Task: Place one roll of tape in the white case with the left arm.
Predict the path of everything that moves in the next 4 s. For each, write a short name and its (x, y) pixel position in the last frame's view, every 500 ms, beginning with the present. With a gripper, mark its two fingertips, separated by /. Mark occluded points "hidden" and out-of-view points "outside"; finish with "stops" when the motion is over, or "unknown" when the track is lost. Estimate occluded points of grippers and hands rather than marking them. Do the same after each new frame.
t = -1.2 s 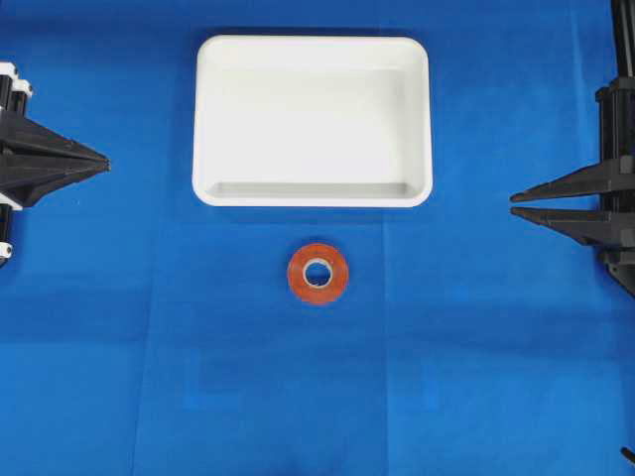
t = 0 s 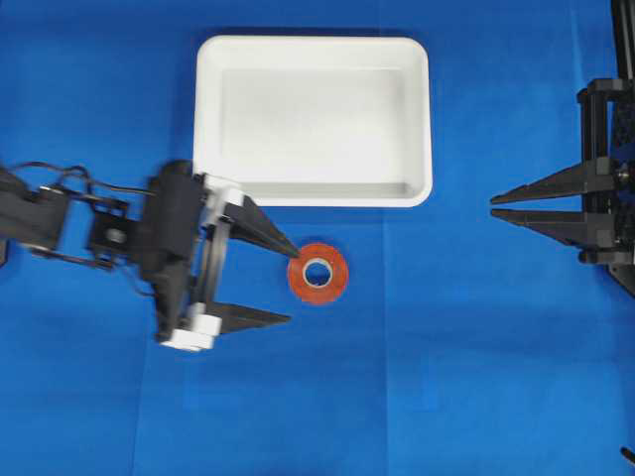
orange tape roll: (317, 274) (317, 274) (317, 274) (315, 277) (304, 253) (302, 131) (304, 139) stops
left gripper: (299, 254)/(291, 319) (317, 245)/(319, 334) (321, 238)/(325, 320) (315, 249)/(311, 308) (306, 224)/(301, 284) (298, 102)/(308, 162) (300, 105)/(315, 171) (300, 104)/(313, 172) (295, 109)/(300, 162)
right gripper: (490, 200)/(490, 212) (482, 205)/(482, 216) (480, 206)/(480, 217) (477, 206)/(477, 218) (477, 206)/(477, 218) (474, 208)/(474, 220) stops

